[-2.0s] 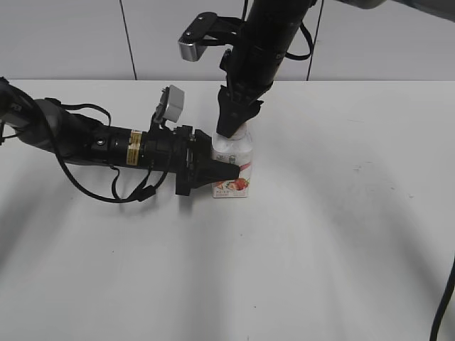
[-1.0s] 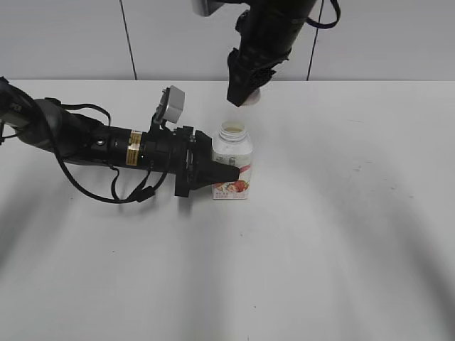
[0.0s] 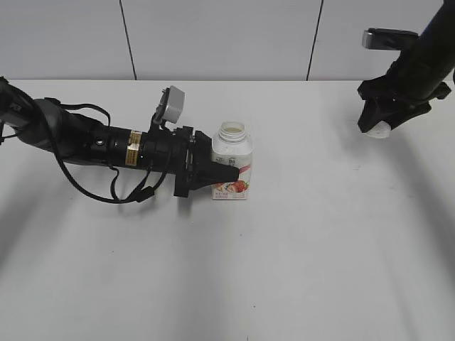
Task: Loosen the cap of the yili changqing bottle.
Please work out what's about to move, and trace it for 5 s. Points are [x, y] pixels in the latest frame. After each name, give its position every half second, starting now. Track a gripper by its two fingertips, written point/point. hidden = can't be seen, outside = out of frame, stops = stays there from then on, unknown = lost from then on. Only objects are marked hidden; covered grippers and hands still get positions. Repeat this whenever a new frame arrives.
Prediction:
white bottle cap: [378, 129] [392, 166] [392, 174] [391, 175] [389, 177] stops
robot's left gripper: [230, 164]/[230, 177] [230, 164]/[230, 177] [230, 164]/[230, 177] [230, 164]/[230, 177] [230, 164]/[230, 178] [230, 164]/[230, 178] [229, 165]/[228, 182] [229, 154]/[228, 177] [224, 113]/[223, 138] [186, 45]/[188, 66] outside/[121, 20]
robot's right gripper: [366, 129]/[385, 128] [379, 171]/[400, 171] [380, 172]/[401, 172] [378, 174]/[399, 174] [377, 174]/[400, 174] [373, 174]/[404, 174] [375, 155]/[407, 156] [376, 151]/[407, 152] [379, 142]/[411, 143] [398, 89]/[434, 89] [406, 79]/[442, 80]

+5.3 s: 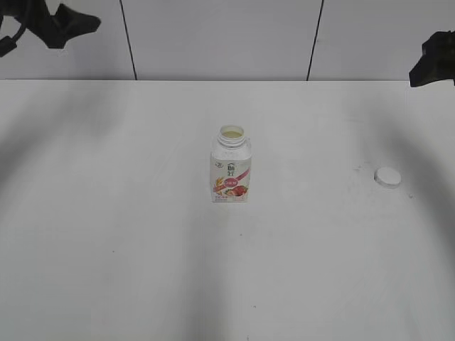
robot's left gripper: outside/[86, 29] [64, 52]/[90, 62] [70, 61]/[96, 55] [70, 51]/[93, 46] [65, 52]/[85, 46] [64, 52]/[84, 46] [50, 34]/[73, 30] [50, 34]/[73, 30] [54, 35]/[77, 30] [63, 48]/[97, 48] [62, 43]/[101, 44]
robot's right gripper: [413, 83]/[450, 81] [415, 84]/[452, 81] [418, 99]/[454, 96] outside outside outside stops

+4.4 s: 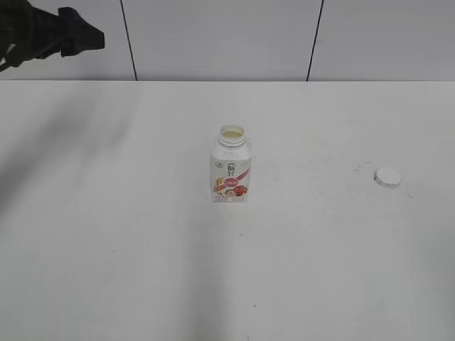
robot's left gripper: [65, 48]/[94, 47] [59, 42]/[99, 43] [72, 38]/[111, 40] [30, 50]/[70, 56] [1, 76]/[42, 77] outside outside outside stops

